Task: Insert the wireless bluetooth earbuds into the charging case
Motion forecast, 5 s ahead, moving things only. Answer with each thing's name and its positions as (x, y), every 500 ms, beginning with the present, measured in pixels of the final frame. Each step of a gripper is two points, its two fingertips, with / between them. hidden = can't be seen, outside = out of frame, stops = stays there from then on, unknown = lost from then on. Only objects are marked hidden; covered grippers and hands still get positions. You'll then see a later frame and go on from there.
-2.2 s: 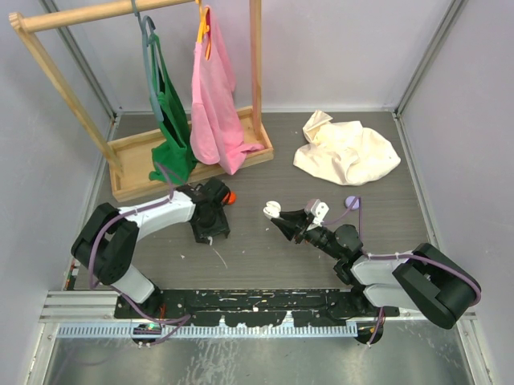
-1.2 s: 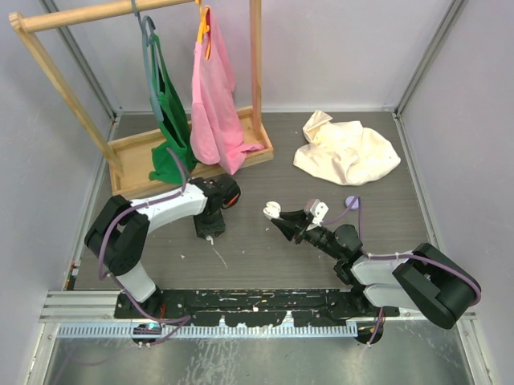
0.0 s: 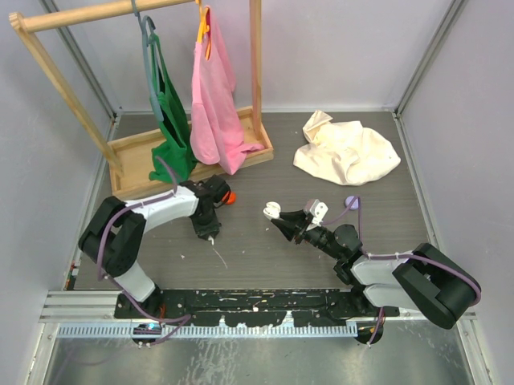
white earbud: (211, 239) (219, 233) (234, 221) (251, 208) hidden hidden hidden hidden hidden hidden hidden
robot's left gripper: (208, 238)/(212, 237) (209, 236)/(213, 235) (232, 211)/(236, 210) (251, 199)/(255, 200) (270, 203)/(274, 204) (272, 200)/(276, 201) (272, 197)/(275, 197) (272, 199)/(275, 200) (271, 202)/(275, 203) (267, 205)/(278, 207) (265, 204)/(282, 207)

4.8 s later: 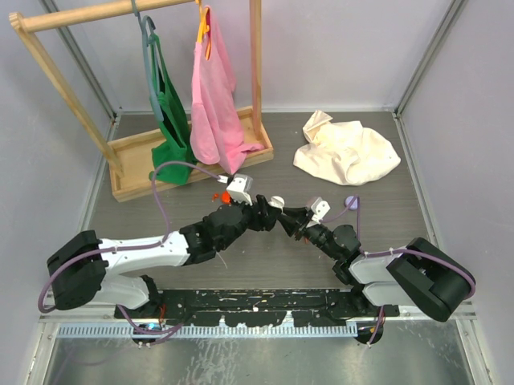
white charging case: (275, 204) (275, 204) (275, 205) (275, 205) (268, 211) (261, 217) (258, 221) (259, 220) (271, 216) (299, 213) (324, 209)
robot's left gripper: (264, 205)/(280, 209) (265, 205)/(280, 208) (272, 210)/(283, 213) (276, 210)/(288, 214) (252, 198)/(269, 201) (250, 204)/(263, 203) (260, 211)/(267, 211) (258, 211)/(264, 211) (209, 216)/(231, 214) (164, 220)/(194, 218) (156, 219)/(187, 217)
robot's right gripper: (275, 213)/(279, 208) (274, 213)/(279, 208) (274, 213)/(279, 208) (274, 214)/(278, 209) (269, 219)/(273, 213) (261, 224)/(263, 218) (259, 226)/(261, 218) (259, 226)/(261, 220) (269, 221)/(273, 217) (298, 215)/(303, 215) (330, 210)/(335, 214)

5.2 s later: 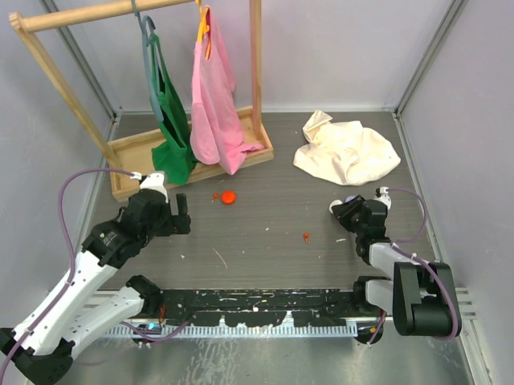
orange charging case: (228, 197) (228, 197) (228, 197) hidden hidden (228, 198) (232, 208) (236, 219) (238, 220) stops
robot's left gripper: (158, 220)/(189, 218) (169, 224)/(198, 225) (187, 218)/(215, 218) (209, 207)/(235, 213) (224, 195)/(243, 204) (224, 191)/(240, 197) (229, 197)/(241, 202) (236, 217)/(246, 224) (225, 217)/(245, 227) (231, 214)/(252, 224) (239, 225)/(258, 232)
robot's right gripper: (334, 207)/(339, 212) (330, 205)/(346, 222) (319, 206)/(336, 215) (306, 209)/(324, 211) (302, 212)/(320, 213) (301, 212)/(319, 212) (301, 212)/(318, 212) (298, 215)/(315, 214) (286, 222)/(304, 218) stops

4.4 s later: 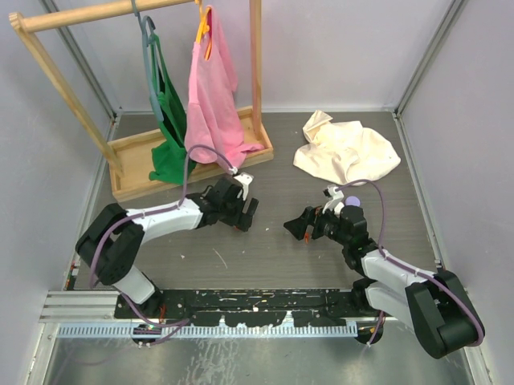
orange charging case: (239, 221) (241, 221) (243, 222) (247, 222) (250, 223) hidden hidden (258, 229) (259, 225) (259, 221) (261, 218)
robot's left gripper: (229, 214)/(251, 224) (238, 223)/(258, 231) (239, 223)/(260, 233) (237, 216)/(256, 232) (242, 217)/(254, 235) (245, 223)/(252, 234) (245, 225)/(253, 235) (252, 225)/(260, 236) (256, 219)/(263, 231) (255, 218)/(263, 230) (253, 214)/(264, 234)
robot's right gripper: (285, 224)/(302, 218) (285, 224)/(302, 218) (284, 224)/(302, 218) (284, 225)/(302, 219) (284, 225)/(301, 219) (284, 225)/(301, 219) (282, 223)/(298, 217) (271, 213)/(286, 209) (260, 221)/(272, 218) (260, 221)/(265, 220) (261, 220)/(266, 218)

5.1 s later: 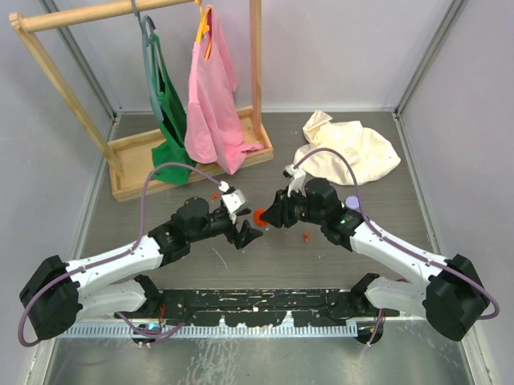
orange charging case: (261, 217) (262, 213) (259, 220) (257, 223) (257, 224) (256, 224) (255, 226) (254, 227) (251, 227) stops
robot's left gripper: (250, 212)/(262, 231) (249, 215)/(256, 232) (253, 216)/(257, 232) (257, 221)/(259, 230) (258, 224)/(259, 231) (258, 225)/(258, 231) (255, 227)/(255, 233) (253, 229)/(254, 235) (251, 229)/(252, 235) stops
robot's right gripper: (261, 217)/(266, 214) (263, 213)/(267, 208) (259, 220)/(262, 214) (258, 226)/(260, 219) (258, 226)/(259, 220) (258, 226)/(259, 220) (258, 225)/(260, 216) (259, 218)/(263, 209) (257, 218)/(263, 203) (255, 226)/(259, 210) (253, 227)/(254, 217)

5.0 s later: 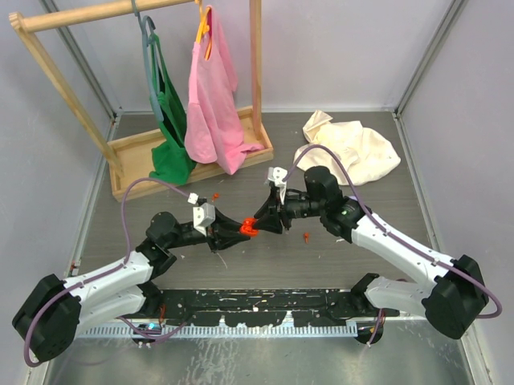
robot's left gripper: (249, 229)/(250, 235) (249, 230)/(250, 237) (248, 227)/(251, 247) (247, 222)/(252, 245) (249, 219)/(254, 238) (251, 222)/(254, 233) (250, 226)/(252, 232) (246, 227)/(248, 233) stops
robot's right gripper: (253, 227)/(254, 218) (255, 224)/(255, 222) (252, 223)/(252, 221) (257, 219)/(258, 217) (256, 219)/(257, 216) (254, 218)/(254, 215) (252, 219)/(253, 215) (251, 221)/(262, 204) (282, 220)/(300, 211) (298, 231)/(314, 229) (301, 236)/(311, 235)

